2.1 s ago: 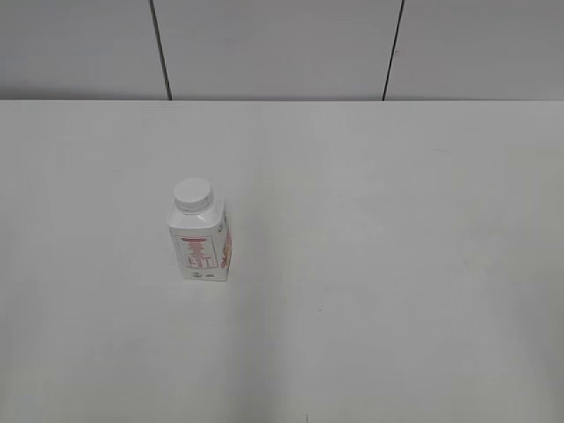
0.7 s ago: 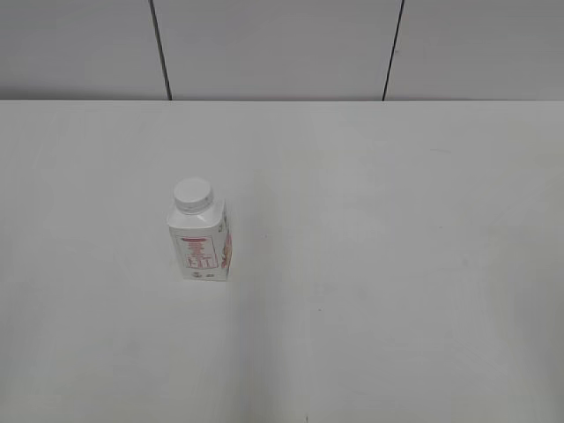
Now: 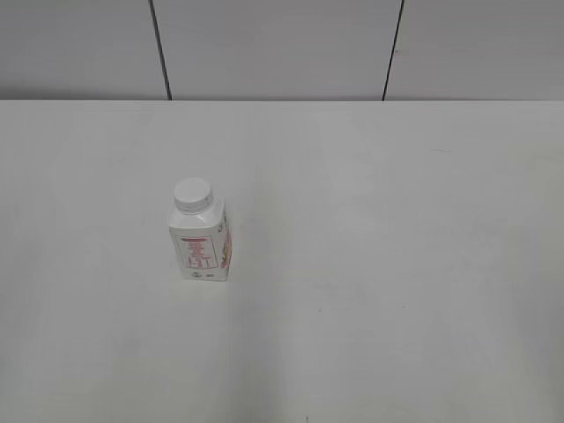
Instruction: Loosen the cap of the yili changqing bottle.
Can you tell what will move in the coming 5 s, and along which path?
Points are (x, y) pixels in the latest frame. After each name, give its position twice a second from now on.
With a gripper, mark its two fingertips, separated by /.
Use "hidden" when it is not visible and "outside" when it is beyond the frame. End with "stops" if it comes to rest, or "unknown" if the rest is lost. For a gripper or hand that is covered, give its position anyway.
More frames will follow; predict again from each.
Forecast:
robot's left gripper: outside outside outside outside outside/(18, 96) (89, 134)/(99, 146) (122, 189)/(128, 205) (137, 195)/(139, 227) (180, 217)/(180, 255) (192, 204)/(198, 239) (196, 219)/(197, 247)

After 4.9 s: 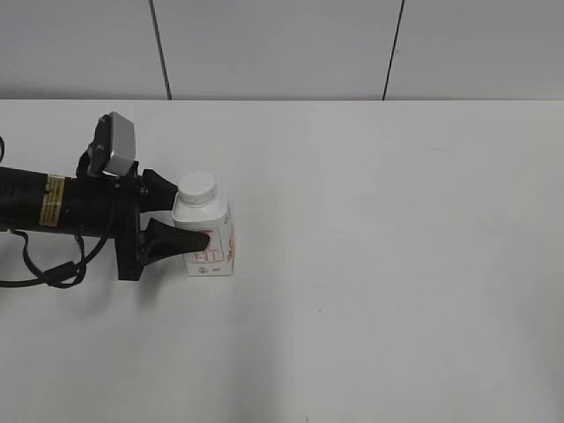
white yogurt bottle: (204, 231) (205, 241) (205, 245) (205, 245) (205, 246) (205, 246) (205, 247) stops
white bottle cap: (197, 187) (197, 197) (198, 201) (198, 201) (198, 201) (198, 201) (198, 203) stops
robot's left gripper: (196, 212)/(198, 239) (197, 225)/(196, 255) (197, 226)/(196, 255) (197, 226)/(196, 255) (197, 226)/(196, 256) (197, 227)/(196, 256) (197, 228)/(195, 258) stops
robot's right gripper: outside outside outside outside outside outside (502, 134)/(540, 136) (310, 142)/(343, 139) (218, 181)/(251, 172) (196, 198)/(240, 179) (175, 188)/(219, 170)

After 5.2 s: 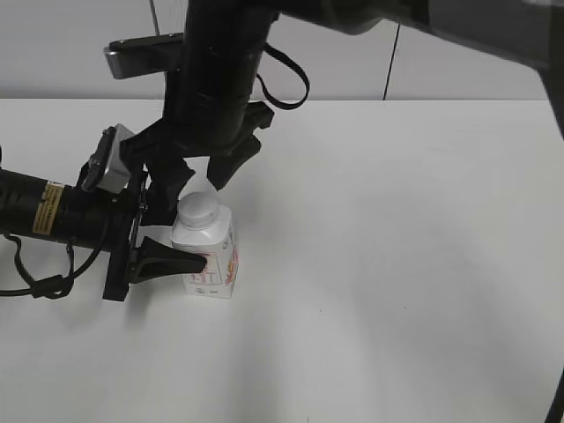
robot's right gripper: (169, 202)/(213, 182) (180, 207)/(224, 186) (176, 214)/(219, 193) (179, 214)/(219, 195) (184, 212)/(215, 196) (187, 215)/(211, 194) (199, 218)/(198, 190) (199, 214)/(196, 194) (176, 202)/(188, 169) (165, 191)/(209, 175) (181, 201)/(222, 182)

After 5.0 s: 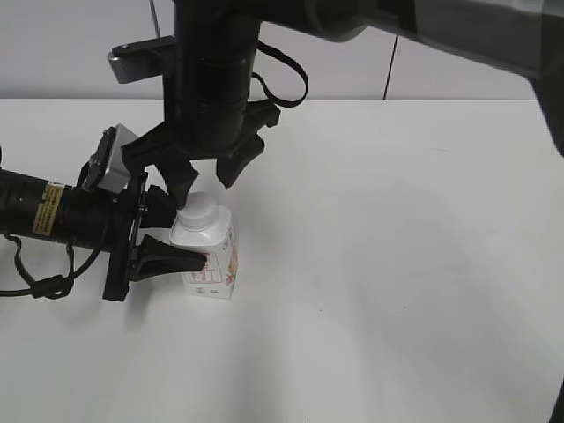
robot's right gripper: (182, 200)/(223, 181) (180, 207)/(221, 188) (178, 209)/(220, 190) (177, 214)/(218, 196) (181, 222)/(218, 205) (180, 222)/(218, 205) (184, 222)/(215, 205) (197, 228)/(201, 199) (201, 229)/(193, 201) (197, 233)/(188, 201) (183, 214)/(182, 169)

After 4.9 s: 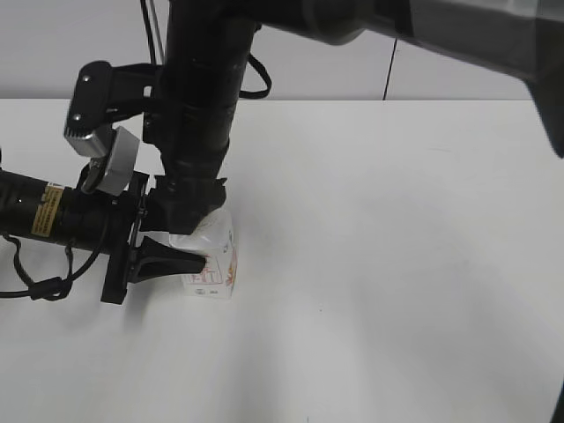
white bottle cap: (197, 209) (197, 209) (197, 209) (197, 209) (197, 209) (197, 209) (198, 209) (198, 209) (195, 205) (198, 182) (252, 125)
robot's right gripper: (183, 224)/(180, 179) (173, 192)/(210, 158) (170, 188)/(222, 168) (174, 208)/(224, 187) (169, 212)/(220, 192) (175, 222)/(217, 205) (182, 223)/(211, 204) (198, 230)/(190, 201) (199, 228)/(187, 200) (187, 206)/(178, 176) (235, 141)/(232, 110)

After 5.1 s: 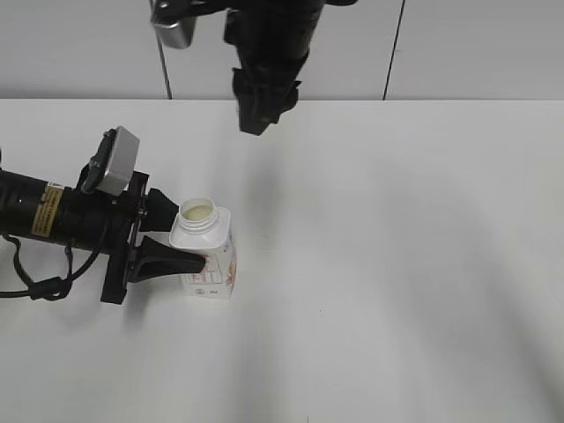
white bottle cap: (264, 111) (362, 103) (423, 159) (431, 204) (419, 222) (407, 239) (402, 246) stops
robot's left gripper: (197, 237)/(193, 263) (197, 237)/(193, 263) (197, 237)/(193, 263) (197, 237)/(193, 263) (197, 237)/(193, 263) (197, 237)/(193, 263) (184, 227)/(181, 261) (127, 203)/(129, 233) (88, 166)/(99, 188) (13, 104)/(40, 117) outside
robot's right gripper: (259, 126)/(261, 97) (345, 94)/(359, 75) (409, 170)/(432, 160) (409, 248)/(438, 244) (389, 246)/(417, 247) (379, 245)/(425, 246) (383, 249)/(427, 250) (385, 231)/(429, 231) (391, 210)/(434, 205) (410, 139)/(452, 126) (458, 104)/(504, 82)

